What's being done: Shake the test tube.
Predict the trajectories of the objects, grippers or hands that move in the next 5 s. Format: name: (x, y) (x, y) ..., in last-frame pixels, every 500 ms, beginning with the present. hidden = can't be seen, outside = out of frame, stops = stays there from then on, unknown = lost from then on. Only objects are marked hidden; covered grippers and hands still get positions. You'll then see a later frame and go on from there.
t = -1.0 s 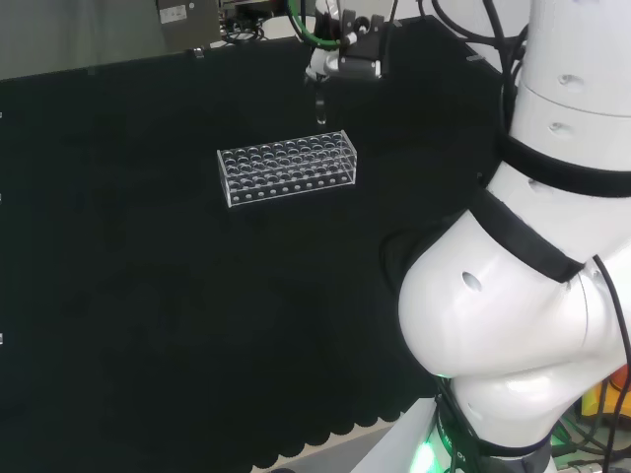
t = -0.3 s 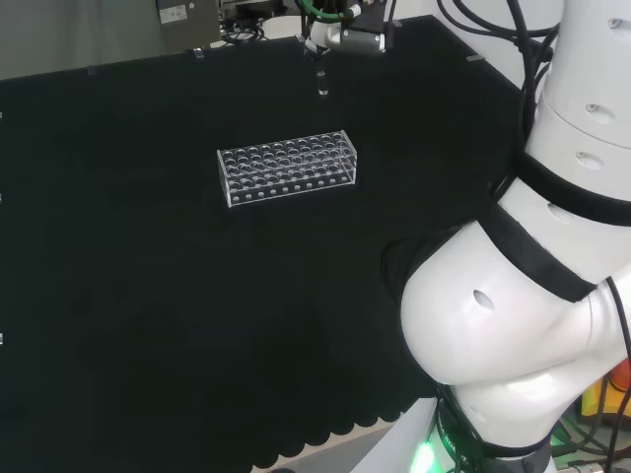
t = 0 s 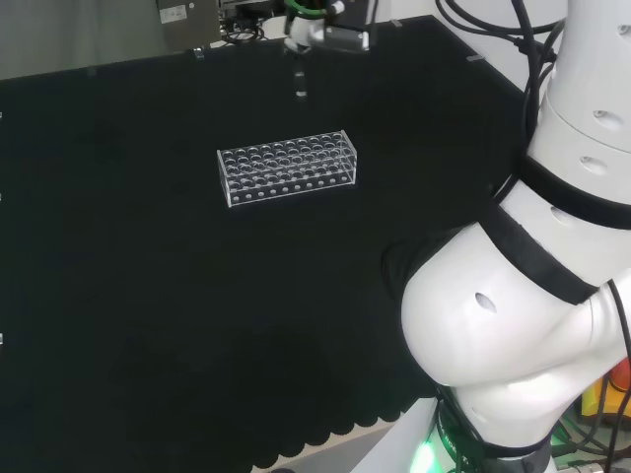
clear glass test tube: (299, 75) (244, 79) (251, 83) (349, 80) (397, 75) (353, 75) (290, 77) (284, 74) (361, 65) (397, 64) (368, 76)
robot's hand: (303, 49) (242, 49) (246, 53) (344, 55) (411, 51) (343, 51) (266, 49) (252, 51) (311, 44) (441, 43) (386, 53)

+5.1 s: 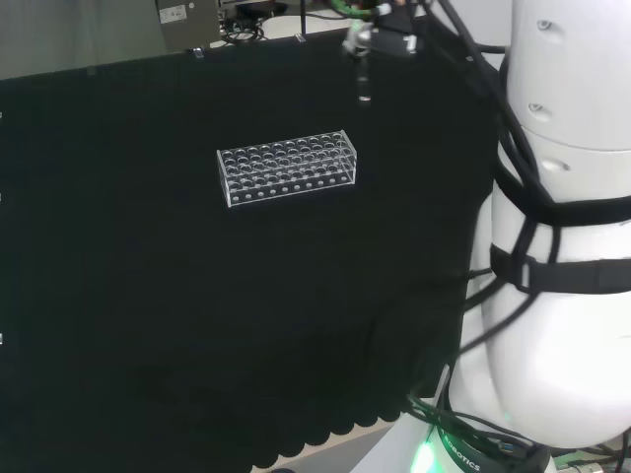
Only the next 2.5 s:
clear glass test tube: (363, 79) (280, 83) (253, 81) (291, 75) (338, 70) (377, 68)
robot's hand: (366, 53) (276, 55) (249, 51) (295, 49) (341, 43) (377, 43)

